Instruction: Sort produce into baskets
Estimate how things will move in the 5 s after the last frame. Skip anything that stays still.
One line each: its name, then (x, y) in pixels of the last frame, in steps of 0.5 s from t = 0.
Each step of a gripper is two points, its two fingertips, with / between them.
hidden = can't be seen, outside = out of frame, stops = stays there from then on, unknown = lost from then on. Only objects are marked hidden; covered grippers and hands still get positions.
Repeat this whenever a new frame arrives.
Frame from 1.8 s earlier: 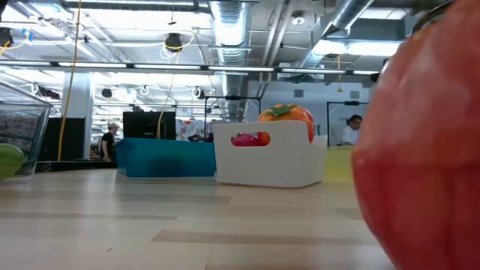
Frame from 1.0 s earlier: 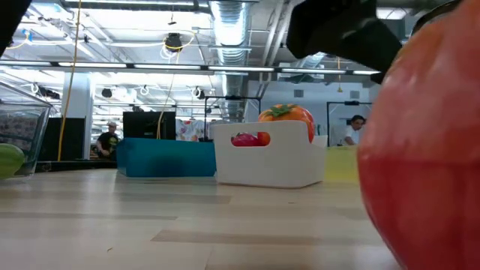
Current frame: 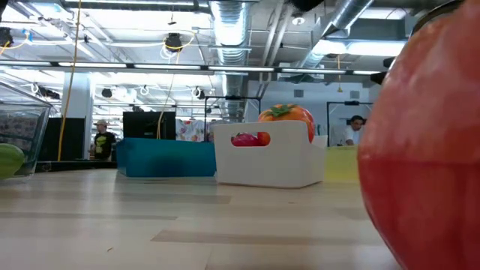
red apple-like fruit: (466, 150) (466, 150) (466, 150) (476, 161) (473, 154) (417, 102) (361, 49) (315, 35) (291, 81) (286, 119) (296, 126)
robot's left gripper: outside (452, 44)/outside (415, 63)/outside (457, 125)/outside outside outside (408, 95)/outside (305, 38)/(327, 5) (289, 93)/(301, 80) (286, 125)/(298, 106) (285, 128)/(294, 109)

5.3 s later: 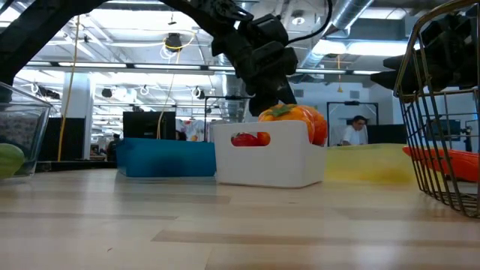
robot's left gripper: (287, 126)/(293, 106) (276, 88)/(275, 65) (213, 36)/(210, 13) (159, 40)/(152, 22) (132, 50)/(129, 43) (132, 69)/(132, 69) (132, 74)/(132, 74) stops

